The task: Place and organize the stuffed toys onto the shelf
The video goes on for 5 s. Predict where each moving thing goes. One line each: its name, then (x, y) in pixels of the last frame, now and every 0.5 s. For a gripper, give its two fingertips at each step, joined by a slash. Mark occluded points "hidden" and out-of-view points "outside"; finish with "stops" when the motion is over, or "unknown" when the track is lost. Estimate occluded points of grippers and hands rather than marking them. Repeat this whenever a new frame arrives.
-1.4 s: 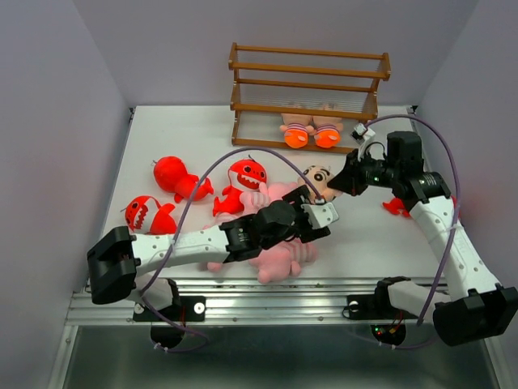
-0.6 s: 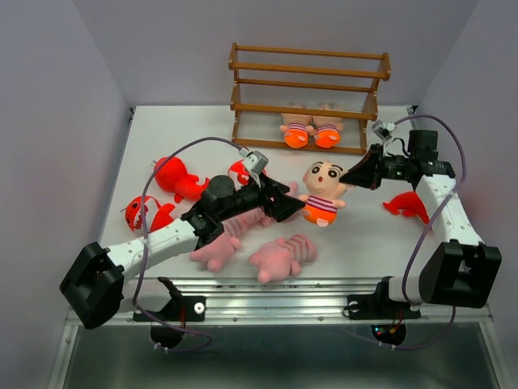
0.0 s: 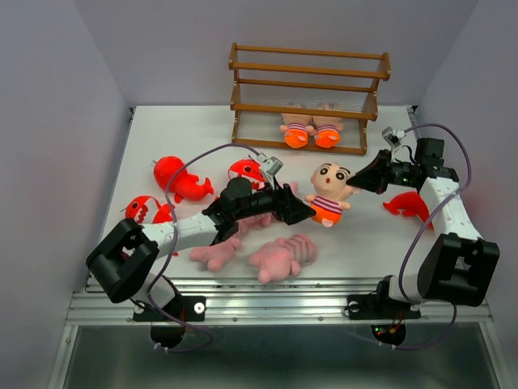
boy doll with orange shorts: (331, 193) (332, 193) (333, 193) (333, 194) (303, 164) (280, 154) (275, 149) (269, 139) (265, 141) (262, 132) (261, 127)
robot's left gripper: (303, 201)/(316, 210) (313, 203)/(324, 209) (310, 203)/(324, 209) (323, 207)/(324, 208) (296, 177)/(297, 177) (271, 169)/(272, 169) (265, 163)/(266, 163) (263, 150)/(264, 149) (259, 153)/(260, 152) (256, 140)/(257, 139) (258, 135)/(258, 134)
robot's right gripper: (346, 180)/(346, 180) (347, 179)/(347, 179) (348, 179)/(348, 179) (347, 180)/(347, 180) (346, 185)/(351, 171) (346, 179)/(356, 168) stops

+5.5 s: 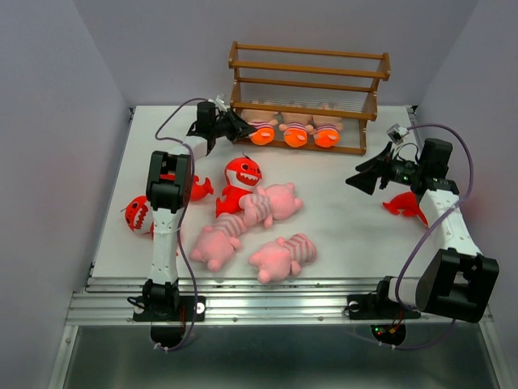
robot's left gripper: (255, 130)/(256, 130) (258, 130)/(258, 129) (254, 134)/(258, 128) (249, 128)/(257, 120) (245, 138)/(254, 131) (251, 137)/(258, 131) (256, 133)/(257, 131) (256, 126)/(256, 126) (254, 126)/(254, 126) (249, 135)/(258, 127) (246, 133)/(256, 125)

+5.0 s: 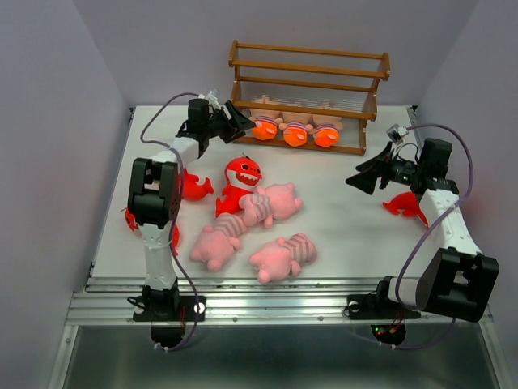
pink striped frog plush: (271, 204) (271, 204) (271, 204) (271, 204) (274, 201) (278, 198) (280, 201) (284, 198) (291, 190) (290, 189) (285, 187)
robot's left gripper: (246, 133)/(256, 125) (227, 137)/(241, 141) (193, 157)/(219, 167) (189, 164)/(215, 171) (194, 163)/(220, 172) (188, 144)/(215, 151) (210, 163)/(228, 161) (257, 180)/(271, 172) (257, 191)/(275, 179) (275, 189)/(290, 178) (285, 183)/(285, 183)
robot's right gripper: (346, 179)/(356, 168) (349, 177)/(362, 164) (315, 211)/(316, 186) (282, 219)/(280, 193) (282, 199)/(283, 196) (289, 201)/(289, 199) (297, 204)/(297, 201) (298, 207)/(298, 205) (306, 193)/(307, 191) (305, 193)/(306, 191) (303, 200)/(305, 189)

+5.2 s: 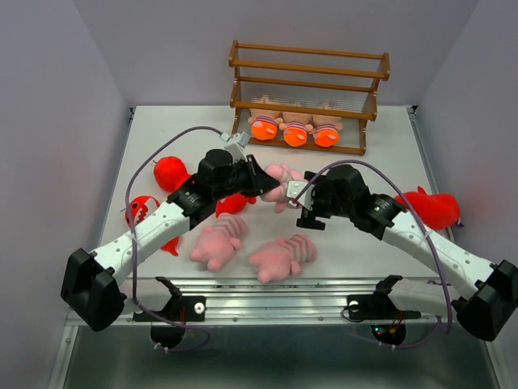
pink striped frog plush: (282, 186) (274, 183) (274, 178) (285, 178) (296, 179) (307, 179) (318, 180) (320, 178) (319, 174) stops
robot's left gripper: (278, 183)/(278, 183) (265, 190)/(265, 190) (270, 195)/(270, 195) (288, 198)/(288, 198) (294, 202)/(294, 202) (297, 197)/(307, 212) (291, 186)/(312, 203) (302, 207)/(311, 214) (307, 204)/(313, 208) (310, 202)/(316, 204) (314, 205)/(315, 205)
robot's right gripper: (302, 216)/(307, 187) (303, 201)/(317, 176) (302, 171)/(315, 172) (297, 166)/(304, 172) (297, 169)/(301, 174) (305, 172)/(305, 172) (327, 166)/(327, 166) (329, 166)/(329, 166) (327, 159)/(327, 159) (330, 158)/(330, 158) (330, 164)/(330, 164)

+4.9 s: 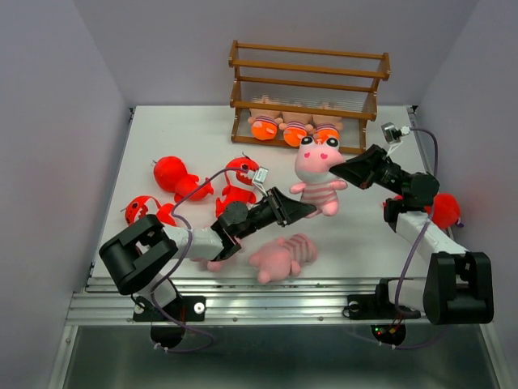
pink striped frog plush: (319, 175) (316, 165) (290, 142) (262, 116) (265, 111) (262, 97) (259, 88) (255, 81) stops
robot's left gripper: (314, 206)/(315, 206) (295, 188)/(297, 189) (264, 168)/(266, 169) (250, 142)/(253, 142) (251, 132)/(253, 132) (251, 117)/(253, 116) (250, 107)/(251, 106) (247, 98)/(248, 96) (246, 98)/(247, 96) (244, 102)/(248, 95) (241, 95)/(246, 86)
robot's right gripper: (330, 163)/(330, 163) (329, 168)/(329, 166) (328, 174)/(334, 160) (332, 188)/(344, 169) stops

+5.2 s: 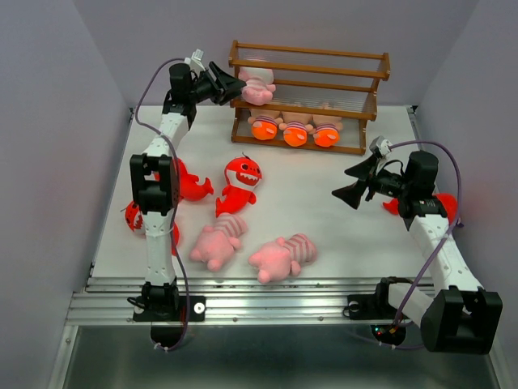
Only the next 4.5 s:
robot's left gripper: (240, 91)/(244, 83) (239, 98)/(245, 89) (247, 93)/(248, 91) (246, 92)/(246, 92) (241, 99)/(247, 90) (245, 99)/(250, 92) (248, 94)/(248, 94) (243, 97)/(243, 97) (241, 105)/(247, 97) (235, 108)/(245, 94)

